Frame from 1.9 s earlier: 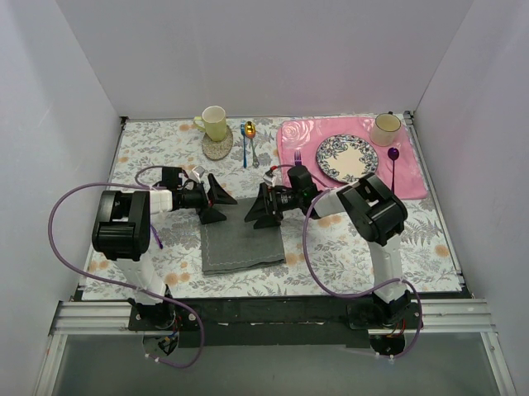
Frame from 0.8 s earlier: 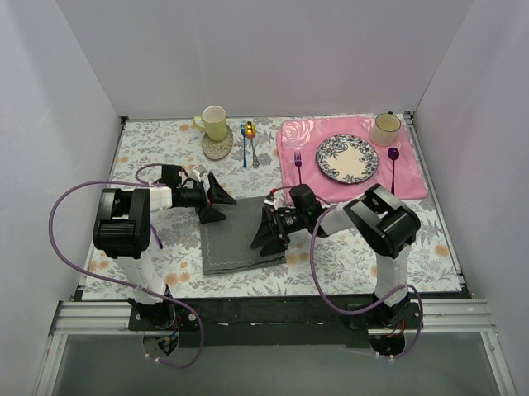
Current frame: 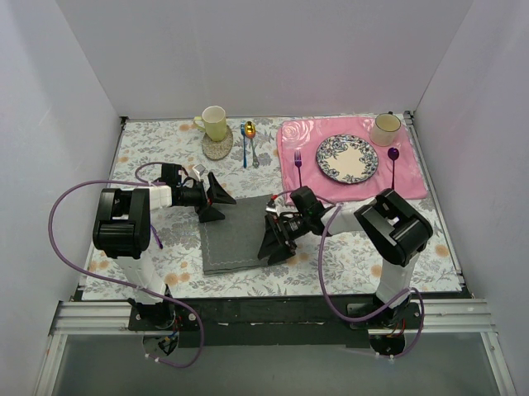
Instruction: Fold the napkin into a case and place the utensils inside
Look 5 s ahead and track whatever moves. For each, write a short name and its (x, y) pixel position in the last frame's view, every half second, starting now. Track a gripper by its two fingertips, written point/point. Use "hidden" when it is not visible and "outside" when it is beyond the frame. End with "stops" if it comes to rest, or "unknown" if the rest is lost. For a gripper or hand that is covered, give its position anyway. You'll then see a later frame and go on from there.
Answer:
grey cloth napkin: (241, 235) (241, 234) (241, 233) (240, 233) (235, 229) stops
robot's left gripper: (223, 217)/(235, 202) (223, 216)/(235, 201) (216, 184)/(235, 196) (218, 222)/(223, 229) (219, 251)/(222, 258) (220, 239)/(223, 263) (215, 254)/(214, 272) (215, 260)/(212, 273) (216, 262)/(214, 271) (217, 261)/(216, 264) (220, 255)/(218, 263)
robot's right gripper: (258, 257)/(267, 262) (261, 256)/(272, 261) (266, 233)/(268, 231) (274, 244)/(275, 243) (266, 225)/(268, 223) (255, 223)/(261, 215) (254, 226)/(260, 218) (255, 222)/(262, 216) (257, 219)/(264, 213) stops

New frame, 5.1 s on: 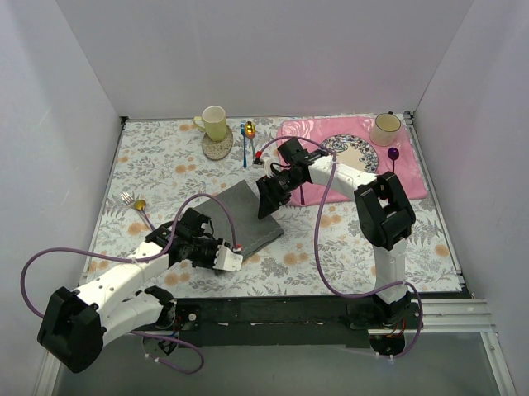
robot's left gripper: (220, 254)/(218, 262) (221, 250)/(219, 258) (218, 254)/(217, 260) (221, 251)/(220, 253) (229, 206)/(229, 208) (235, 188)/(235, 190) (238, 187)/(238, 189) (239, 184)/(239, 186) (238, 185)/(239, 187) (236, 180)/(239, 185) (193, 185)/(205, 193)
robot's right gripper: (258, 217)/(265, 212) (258, 218)/(265, 212) (258, 218)/(265, 212) (258, 217)/(265, 212) (264, 212)/(270, 208) (263, 209)/(267, 207) (264, 214)/(266, 213) (264, 215)/(266, 215) (261, 221)/(262, 220) (265, 226)/(266, 226) (267, 228)/(268, 228)

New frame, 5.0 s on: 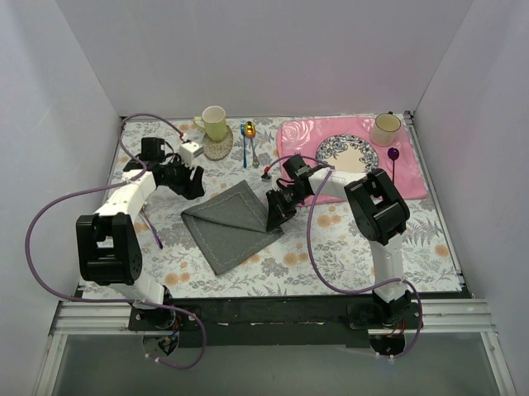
robot's left gripper: (193, 185)/(205, 193) (194, 204)/(200, 206) (194, 207)/(197, 208) (193, 211)/(195, 212) (192, 206)/(201, 207) (206, 214)/(212, 210) (213, 212)/(217, 205) (213, 219)/(217, 209) (212, 219)/(215, 209) (210, 218)/(213, 208) (244, 224)/(249, 218)
robot's right gripper: (267, 228)/(268, 228) (267, 228)/(268, 228) (267, 226)/(269, 225) (257, 226)/(259, 225) (254, 235)/(256, 234) (246, 227)/(249, 226) (230, 228)/(235, 228) (243, 232)/(248, 233) (255, 232)/(259, 234) (259, 235)/(263, 238) (260, 225)/(260, 225)

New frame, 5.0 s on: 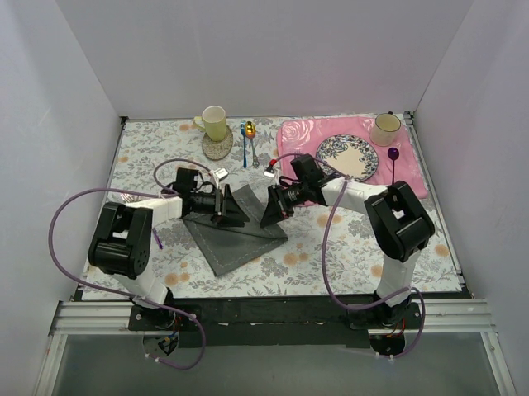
robot's left gripper: (244, 224)/(249, 219) (252, 232)/(258, 223) (241, 226)/(246, 217) (216, 220)/(220, 214) (207, 214)/(213, 209) (205, 208)/(211, 211) (209, 221)/(215, 225) (220, 191)/(227, 196) (219, 214)/(226, 219) (221, 224)/(227, 231) (225, 218)/(231, 224)
robot's right gripper: (260, 225)/(260, 225) (268, 239)/(268, 239) (268, 239)/(269, 239) (269, 239)/(269, 239) (266, 238)/(266, 238) (256, 215)/(256, 214) (265, 235)/(266, 234) (265, 228)/(266, 227) (270, 239)/(272, 238) (274, 256)/(275, 255) (269, 238)/(271, 236)

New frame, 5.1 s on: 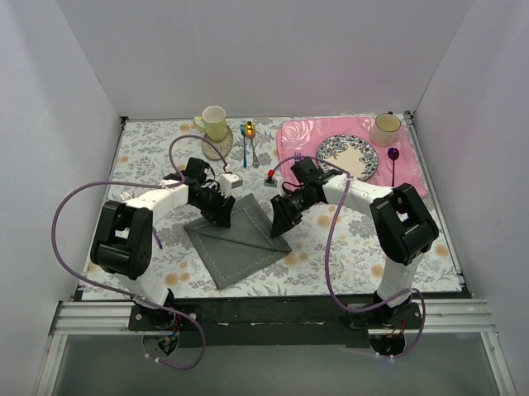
grey cloth napkin: (236, 240) (236, 234) (237, 230) (237, 229) (237, 235) stops
robot's left gripper: (225, 220)/(230, 226) (228, 209)/(233, 215) (229, 206)/(235, 212) (220, 214)/(226, 219) (223, 209)/(229, 214) (225, 224)/(230, 229) (226, 225)/(230, 230) (229, 217)/(233, 224) (234, 196)/(241, 208) (245, 189)/(248, 201) (250, 196)/(252, 201)
robot's right gripper: (270, 237)/(272, 235) (274, 227)/(276, 218) (266, 218)/(269, 214) (268, 228)/(271, 225) (265, 247)/(267, 245) (261, 211)/(266, 205) (256, 202)/(266, 192) (255, 201)/(260, 196) (255, 198)/(259, 195) (258, 195)/(265, 191) (260, 199)/(266, 196)

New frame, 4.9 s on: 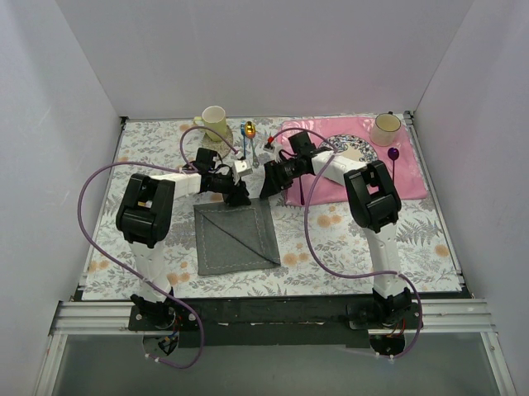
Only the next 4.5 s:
robot's right gripper: (260, 197)/(267, 193) (258, 199)/(263, 197) (257, 198)/(261, 197) (257, 197)/(260, 196) (257, 199)/(260, 198) (255, 201)/(257, 200) (256, 200)/(263, 195) (256, 199)/(261, 193) (253, 210)/(257, 206) (255, 208)/(255, 208)

